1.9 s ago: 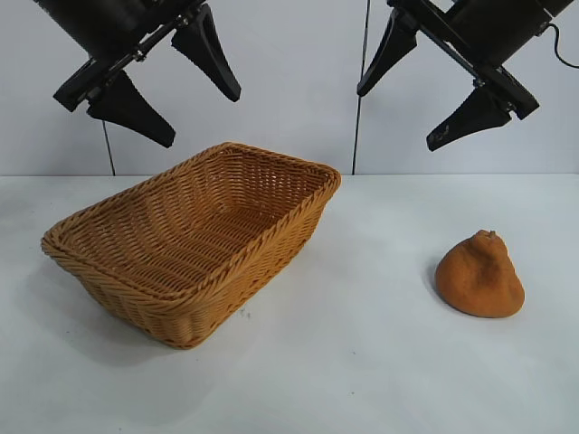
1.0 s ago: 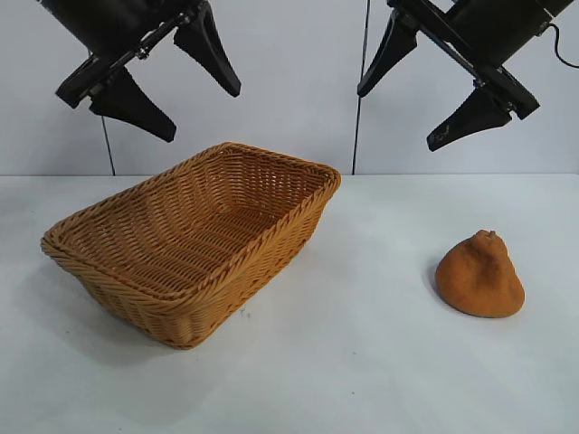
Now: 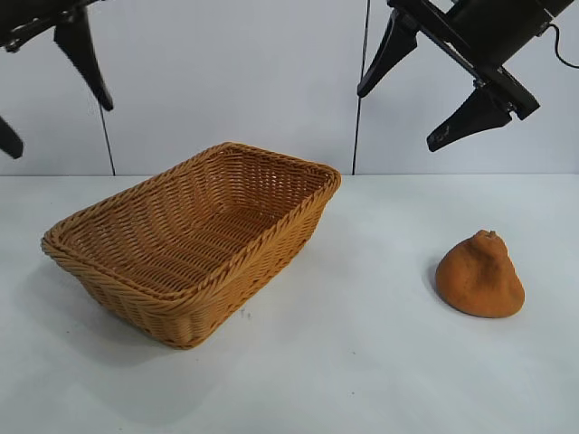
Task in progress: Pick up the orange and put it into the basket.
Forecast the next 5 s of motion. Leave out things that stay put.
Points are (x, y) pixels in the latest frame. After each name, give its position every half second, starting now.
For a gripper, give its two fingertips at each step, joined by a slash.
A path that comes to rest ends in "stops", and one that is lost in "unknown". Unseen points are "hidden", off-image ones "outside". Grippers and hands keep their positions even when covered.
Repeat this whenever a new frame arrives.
woven wicker basket: (191, 241) (191, 241) (191, 241) (191, 241) (190, 231) (216, 193) (243, 224) (254, 247) (253, 259) stops
left gripper: (18, 155)/(109, 108) (11, 257)/(95, 186) (40, 296)/(111, 226) (83, 347)/(139, 282) (83, 296)/(100, 264) (84, 220)/(106, 219) (105, 230)/(130, 235) (112, 239)/(148, 247) (98, 246)/(178, 231) (31, 156)/(107, 153) outside

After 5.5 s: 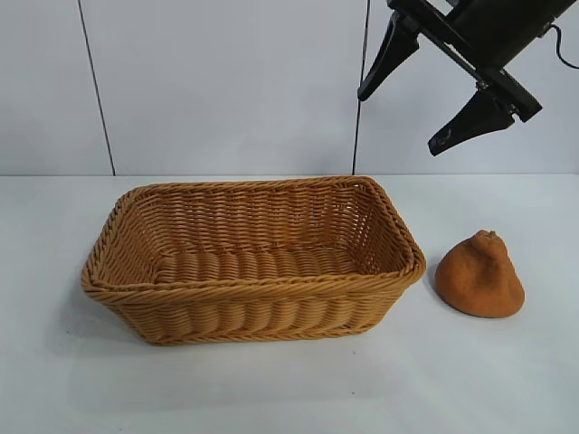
pear-shaped orange: (479, 277) (479, 277) (479, 277) (479, 277) (479, 277) (479, 277) (490, 229) (496, 127) (390, 101) (263, 156) (241, 232)
right gripper: (361, 99)/(432, 151) (362, 98)/(432, 149) (385, 94)/(460, 134) (448, 117)/(531, 139) (452, 196)/(535, 214) (451, 263)/(516, 275) (481, 220)/(516, 208) (490, 118)/(528, 105) (386, 90)/(424, 77) (259, 150)/(293, 138) (233, 225)/(266, 215)

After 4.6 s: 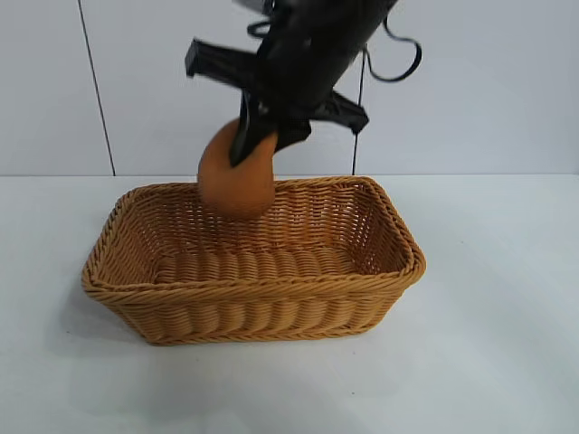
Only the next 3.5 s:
pear-shaped orange: (237, 170) (242, 245) (241, 257) stops
right gripper: (233, 165)/(267, 153) (233, 233)/(269, 224) (255, 139)/(340, 130) (318, 97)/(406, 94) (419, 127)/(494, 128) (516, 156)/(577, 161) outside outside

